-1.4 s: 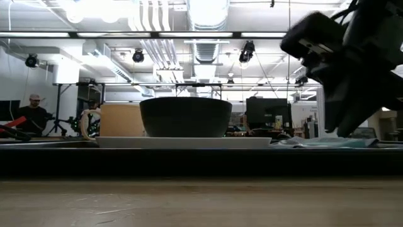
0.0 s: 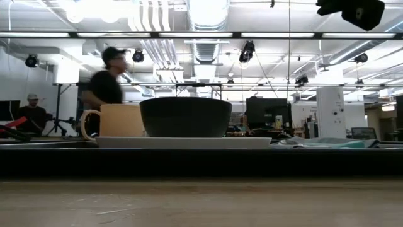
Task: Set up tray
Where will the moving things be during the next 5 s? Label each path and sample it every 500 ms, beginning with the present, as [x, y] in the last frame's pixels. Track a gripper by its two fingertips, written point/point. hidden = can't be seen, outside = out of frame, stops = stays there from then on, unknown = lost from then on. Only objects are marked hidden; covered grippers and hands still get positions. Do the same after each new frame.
robot's left gripper: outside outside outside [105, 9]/outside [86, 0]/outside outside outside outside outside [54, 3]/outside [54, 2]/outside
robot's right gripper: [317, 8]/[317, 14] [317, 2]/[317, 7] outside/[313, 3] outside outside outside outside outside outside outside outside

